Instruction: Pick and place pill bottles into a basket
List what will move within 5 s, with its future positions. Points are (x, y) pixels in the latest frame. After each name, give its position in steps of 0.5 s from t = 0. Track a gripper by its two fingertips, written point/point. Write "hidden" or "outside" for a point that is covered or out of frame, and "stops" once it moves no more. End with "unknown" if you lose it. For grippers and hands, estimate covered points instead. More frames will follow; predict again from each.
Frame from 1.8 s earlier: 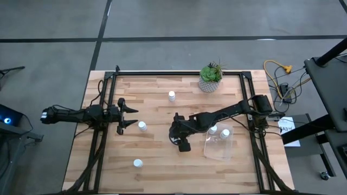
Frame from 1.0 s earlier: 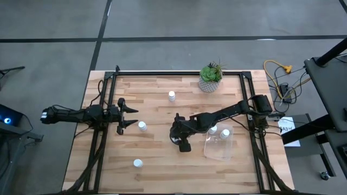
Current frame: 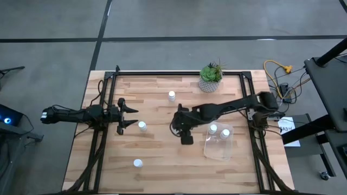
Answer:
white pill bottle: (179, 132) (196, 123) (215, 132) (221, 141) (225, 139) (226, 139) (225, 140) (225, 141) (225, 141) hidden hidden
right gripper: (178, 128)/(179, 135) (195, 119)/(194, 126) (214, 128)/(211, 135) (221, 136)/(218, 143) (225, 135)/(221, 141) (227, 135)/(222, 140) (226, 136)/(222, 141) (226, 136)/(221, 143) (227, 134)/(220, 145) (216, 129)/(213, 138) (206, 108)/(203, 118)

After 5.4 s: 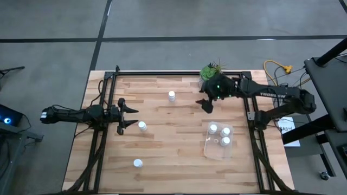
white pill bottle: (172, 96) (172, 96) (172, 96) (172, 96) (172, 96) (172, 96) (172, 96) (172, 96) (172, 95) (172, 90) (180, 95)
right gripper: (198, 92)/(195, 102) (183, 90)/(182, 102) (171, 89)/(171, 100) (172, 87)/(171, 97) (171, 89)/(171, 99) (171, 89)/(170, 98) (171, 89)/(170, 98) (171, 90)/(170, 98) (171, 90)/(170, 96) (172, 84)/(170, 91) (180, 89)/(178, 97)

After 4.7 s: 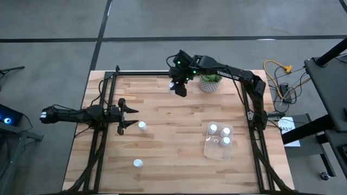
white pill bottle: (172, 88) (186, 100) (205, 118) (214, 129) (215, 134) (213, 136) (212, 138) stops
right gripper: (172, 82)/(170, 89) (186, 95)/(184, 102) (205, 112)/(203, 120) (213, 123)/(210, 132) (214, 129)/(211, 137) (213, 131)/(211, 139) (212, 132)/(210, 140) (211, 134)/(208, 141) (211, 131)/(210, 139) (214, 127)/(213, 135) (223, 116)/(223, 124)

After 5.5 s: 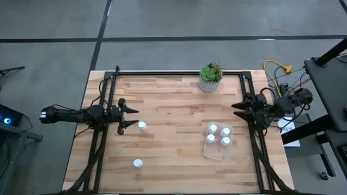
left gripper: (139, 112)/(138, 120) (139, 112)/(138, 120) (139, 112)/(139, 121) (138, 110)/(137, 118) (134, 104)/(131, 112) (123, 94)/(122, 100) (115, 86)/(117, 94) (117, 90)/(120, 98) (129, 105)/(129, 114) (140, 119)/(138, 127) (141, 119)/(139, 128)
right gripper: (231, 106)/(233, 113) (230, 109)/(233, 115) (224, 113)/(226, 118) stops

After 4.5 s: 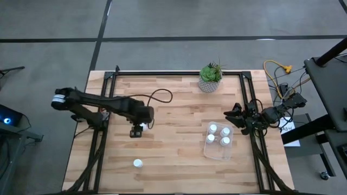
left gripper: (140, 119)/(138, 127) (141, 119)/(139, 128) (142, 119)/(140, 128) (140, 121)/(139, 130) (143, 121)/(141, 130) (143, 123)/(141, 130) (143, 123)/(141, 129) (153, 124)/(152, 130) (167, 125)/(165, 131) (180, 126)/(178, 132) (185, 130)/(183, 136)

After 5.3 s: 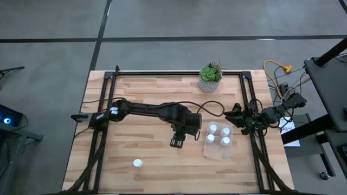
white pill bottle: hidden hidden hidden (189, 132) (194, 128) (197, 126) (198, 126) (200, 123) (204, 116) (209, 109) (213, 101)
left gripper: (184, 129)/(182, 135) (184, 127)/(183, 133) (185, 126)/(184, 133) (188, 127)/(187, 134) (194, 124)/(192, 131) (197, 122)/(195, 129) (198, 122)/(196, 129) (201, 117)/(201, 127) (204, 110)/(205, 122) (205, 105)/(207, 118) (207, 100)/(208, 113)
right gripper: (223, 113)/(225, 118) (224, 113)/(226, 117) (223, 115)/(225, 119) (217, 120)/(218, 125) (206, 123)/(206, 132) (201, 123)/(198, 137) (200, 123)/(195, 135) (202, 121)/(197, 130) (206, 115)/(200, 124) (210, 108)/(203, 116) (214, 101)/(207, 109)

